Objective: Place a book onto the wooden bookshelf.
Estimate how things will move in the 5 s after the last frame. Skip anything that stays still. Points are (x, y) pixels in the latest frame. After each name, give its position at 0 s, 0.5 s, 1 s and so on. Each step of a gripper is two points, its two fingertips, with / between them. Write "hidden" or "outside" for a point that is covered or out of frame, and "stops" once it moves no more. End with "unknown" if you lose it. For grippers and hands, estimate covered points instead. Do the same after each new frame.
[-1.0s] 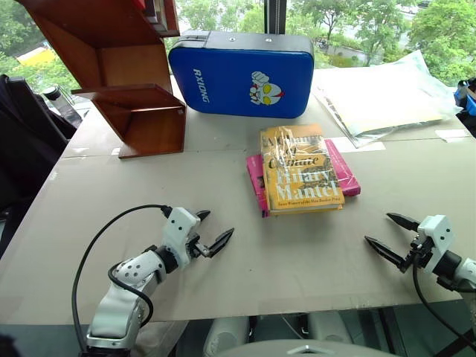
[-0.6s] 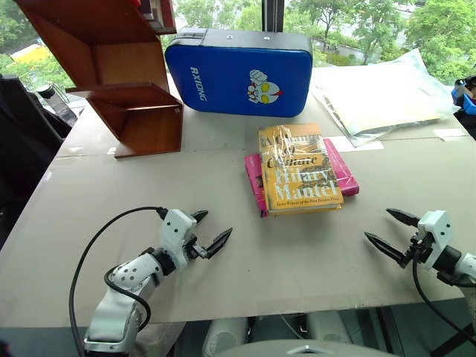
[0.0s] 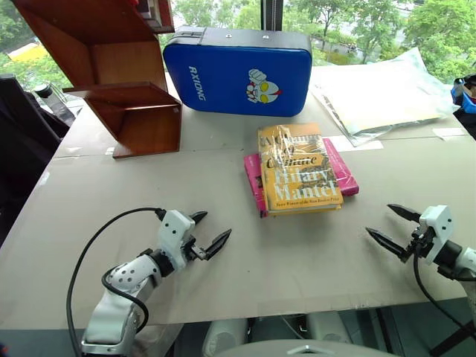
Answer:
yellow Hilary Mantel book: (299, 169) (296, 168) (293, 167) (279, 173) (266, 182) (267, 181) (272, 181) (277, 175) (220, 105) (149, 21) (122, 61)
left gripper: (207, 212)/(231, 229) (192, 184)/(211, 210) (187, 176)/(204, 205) (182, 178)/(199, 207) (184, 183)/(201, 210) (239, 216)/(242, 208) (252, 212)/(257, 193) (254, 199)/(254, 187) (194, 127)/(192, 116) (121, 40)/(116, 28) (93, 71)/(88, 55)
right gripper: (387, 205)/(365, 228) (373, 146)/(356, 158) (338, 138)/(331, 143) (305, 145)/(303, 148) (294, 150)/(291, 154) (347, 156)/(339, 175) (351, 162)/(344, 205) (353, 166)/(344, 208) (355, 120)/(350, 156) (357, 65)/(358, 93) (348, 69)/(347, 97)

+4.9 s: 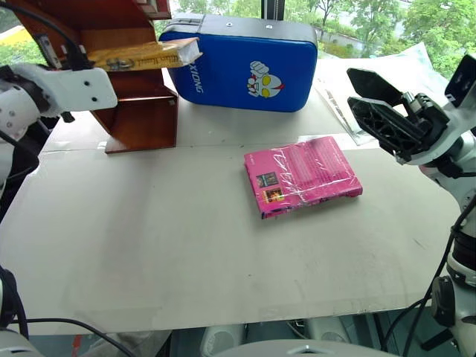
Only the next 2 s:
yellow Hilary Mantel book: (125, 60) (113, 65) (107, 68) (103, 70) (110, 71)
left gripper: (96, 70)/(91, 57) (85, 72)/(80, 52) (68, 63)/(61, 34) (125, 121)/(134, 117) (192, 201)/(216, 218)
right gripper: (347, 70)/(348, 99) (350, 65)/(343, 91) (349, 66)/(337, 89) (362, 113)/(343, 135) (380, 173)/(356, 193)

